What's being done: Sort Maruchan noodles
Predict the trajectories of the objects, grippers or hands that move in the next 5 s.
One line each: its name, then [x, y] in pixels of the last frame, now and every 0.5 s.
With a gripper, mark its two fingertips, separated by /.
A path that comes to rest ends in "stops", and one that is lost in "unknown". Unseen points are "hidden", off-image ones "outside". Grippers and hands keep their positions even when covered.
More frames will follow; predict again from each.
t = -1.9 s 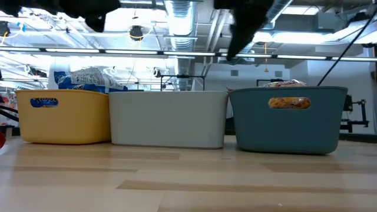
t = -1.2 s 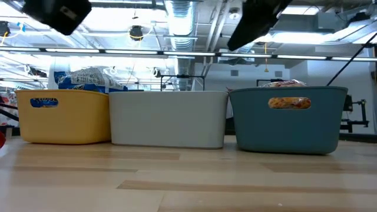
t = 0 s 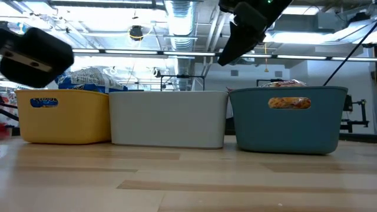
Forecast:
red noodle packet: [1, 132] [45, 66] [137, 88] [150, 109] [150, 109] [150, 109] [150, 109] [150, 109] [150, 109] [147, 109] [145, 108]
red and yellow noodle packet: [278, 101] [278, 101] [278, 101] [278, 101] [278, 101] [278, 104] [277, 104] [231, 49] [194, 54] [187, 81] [187, 92]
robot's left gripper: outside outside [163, 23]/[163, 23] [171, 29]/[171, 29] outside outside outside outside outside outside outside
robot's right gripper: [220, 62]/[222, 63] [220, 62]/[222, 63] [220, 62]/[223, 62] [233, 65]/[234, 64] [285, 59]/[281, 66] [282, 81]/[280, 84] [287, 93]/[286, 94] [252, 40]/[252, 40] [205, 28]/[205, 28] [199, 68]/[199, 68] [214, 65]/[217, 70]

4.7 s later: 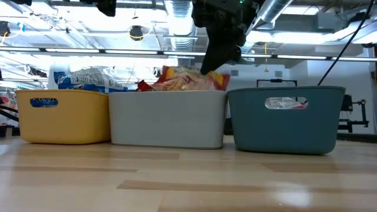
red and yellow noodle packet: [190, 87] [186, 96] [183, 103] stops
robot's left gripper: outside outside [126, 28]/[126, 28] [110, 40]/[110, 40] [94, 37]/[94, 37] [92, 42]/[92, 42] [92, 41]/[92, 41] [92, 43]/[92, 43] [91, 50]/[91, 50] stops
robot's right gripper: [203, 71]/[204, 72] [232, 59]/[234, 64] [261, 63]/[261, 65] [259, 73]/[259, 74] [259, 73]/[259, 74] [268, 61]/[268, 62] [288, 58]/[288, 58] [298, 62]/[297, 63] stops

